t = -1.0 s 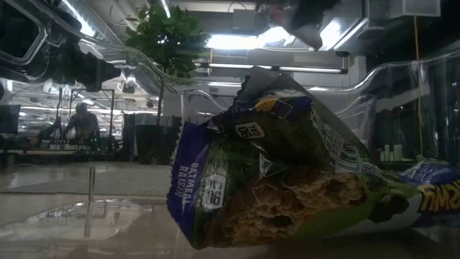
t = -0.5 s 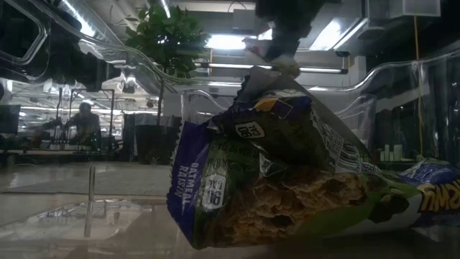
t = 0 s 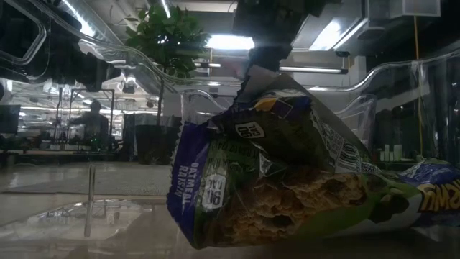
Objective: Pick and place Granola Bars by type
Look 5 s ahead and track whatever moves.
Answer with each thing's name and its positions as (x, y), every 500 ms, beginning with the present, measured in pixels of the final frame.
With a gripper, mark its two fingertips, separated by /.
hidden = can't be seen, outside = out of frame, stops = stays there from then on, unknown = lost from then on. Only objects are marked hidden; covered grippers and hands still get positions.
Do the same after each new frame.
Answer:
right gripper: (248, 83)/(264, 86) (239, 100)/(255, 102) (230, 115)/(246, 115) (221, 124)/(243, 124) (216, 121)/(247, 121) (214, 79)/(240, 78) outside outside outside (424, 65)/(449, 61) (407, 96)/(437, 95)

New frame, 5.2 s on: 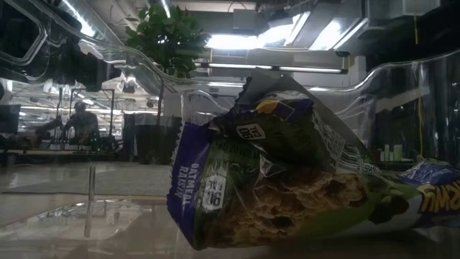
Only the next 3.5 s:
right gripper: (399, 112)/(431, 112) (402, 137)/(435, 137) (414, 142)/(443, 142) (426, 148)/(451, 148) (433, 151)/(456, 151) stops

